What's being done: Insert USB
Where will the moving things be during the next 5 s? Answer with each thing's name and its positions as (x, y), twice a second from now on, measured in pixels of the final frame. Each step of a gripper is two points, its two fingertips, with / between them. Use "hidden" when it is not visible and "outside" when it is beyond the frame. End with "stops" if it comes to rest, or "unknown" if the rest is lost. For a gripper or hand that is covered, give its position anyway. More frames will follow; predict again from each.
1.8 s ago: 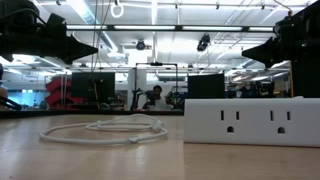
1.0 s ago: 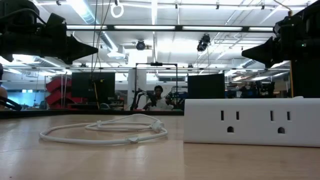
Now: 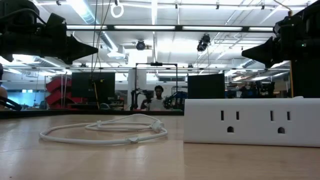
robot's right gripper: (242, 54)/(242, 55) (242, 54)/(242, 54) (242, 54)/(242, 55) (242, 54)/(242, 54) (242, 54)/(242, 55) (242, 54)/(242, 54) (242, 54)/(242, 54) (245, 24)/(245, 25) (223, 36)/(222, 37) (234, 38)/(232, 40) (262, 67)/(234, 78)

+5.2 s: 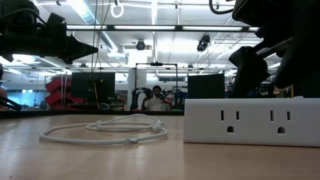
white power strip: (255, 122) (255, 122) (223, 117) (194, 113) stops
robot's left gripper: (98, 50)/(98, 50) (98, 50)/(98, 50) (98, 48)/(98, 48) (98, 48)/(98, 48) (98, 48)/(98, 48) (98, 48)/(98, 48) (98, 48)/(98, 48) (98, 45)/(98, 45) (98, 47)/(98, 47) (98, 23)/(95, 18) (85, 47)/(81, 41)
robot's right gripper: (276, 87)/(236, 96) (305, 125)/(252, 125) (241, 131)/(229, 125) (204, 119)/(201, 119) (205, 117)/(201, 118) (191, 65)/(185, 72) (181, 58)/(173, 65) (167, 67)/(162, 72) (146, 55)/(141, 59) (152, 42)/(148, 46) (164, 47)/(159, 51)

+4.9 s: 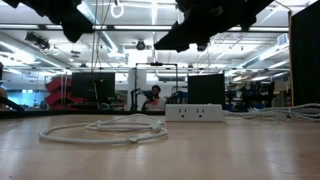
white USB wall charger: hidden hidden hidden hidden hidden hidden (95, 76) (133, 72) (150, 72) (154, 75) (170, 63)
robot's left gripper: (95, 32)/(92, 26) (53, 47)/(42, 36) outside outside outside outside (96, 77)/(92, 86) (138, 72)/(138, 79) (145, 72)/(146, 79) (145, 71)/(146, 79) (131, 55)/(135, 62)
robot's right gripper: (161, 43)/(157, 47) (160, 44)/(157, 47) (159, 28)/(154, 32) (160, 19)/(155, 24) (159, 18)/(154, 23) (160, 24)/(155, 28) (155, 49)/(154, 54) (143, 64)/(147, 72) (145, 69)/(149, 75) (148, 72)/(149, 75) (164, 64)/(164, 66)

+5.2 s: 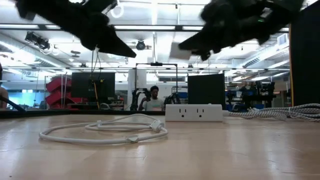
white USB wall charger: (181, 51) (210, 80) (216, 113) (217, 115) stops
robot's left gripper: (134, 55)/(136, 56) (141, 53)/(142, 51) (142, 58)/(142, 56) (141, 59)/(142, 58) (140, 63)/(141, 62) (140, 63)/(141, 62) (140, 63)/(141, 62) (140, 64)/(140, 63) (139, 65)/(140, 65) (137, 63)/(133, 60) (147, 82)/(139, 82)
robot's right gripper: (179, 47)/(178, 49) (209, 81)/(206, 82) (212, 113)/(210, 113) (217, 116)/(212, 117) (214, 105)/(209, 107) (197, 63)/(190, 66) (198, 79)/(187, 75) (180, 99)/(169, 94) (171, 113)/(159, 107) (173, 110)/(165, 106) (189, 56)/(187, 56)

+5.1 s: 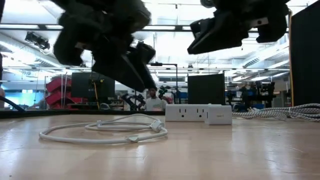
white USB cable: (111, 130) (111, 130) (111, 130) (113, 128) (125, 115) (124, 101) (130, 100) (146, 101) (148, 99) (142, 94) (144, 93)
robot's left gripper: (153, 88)/(144, 89) (160, 117)/(148, 119) (166, 119)/(155, 121) (161, 130)/(158, 130) (158, 63)/(157, 63) (107, 34)/(107, 34) (131, 43)/(131, 43) (137, 42)/(137, 42) (133, 36)/(133, 36) (120, 12)/(120, 12) (136, 23)/(136, 23)
robot's right gripper: (192, 52)/(190, 52) (196, 45)/(194, 46) (194, 46)/(193, 46) (194, 48)/(192, 48) (193, 46)/(191, 46) (185, 32)/(184, 32) (161, 29)/(161, 29) (155, 59)/(156, 59) (147, 40)/(147, 40) (147, 34)/(147, 35) (154, 42)/(154, 43)

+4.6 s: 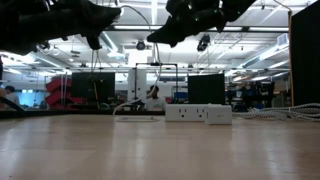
white USB cable: (141, 93) (144, 93) (148, 93) (150, 95) (152, 96) (152, 96) (151, 97) (150, 99) (148, 100) stops
robot's left gripper: (123, 13)/(123, 13) (137, 24)/(137, 24) (150, 15)/(150, 15) (160, 14)/(160, 14) (161, 19)/(161, 19) (161, 20)/(161, 20) (162, 23)/(162, 20) (157, 35)/(157, 32) (157, 49)/(157, 46) (159, 51)/(160, 46) (166, 55)/(167, 49)
robot's right gripper: (148, 39)/(148, 40) (155, 41)/(155, 43) (153, 31)/(153, 33) (154, 28)/(153, 34) (154, 28)/(153, 34) (153, 30)/(153, 30) (155, 45)/(155, 45) (160, 56)/(160, 56) (161, 64)/(161, 64) (161, 66)/(161, 66) (162, 67)/(162, 67)

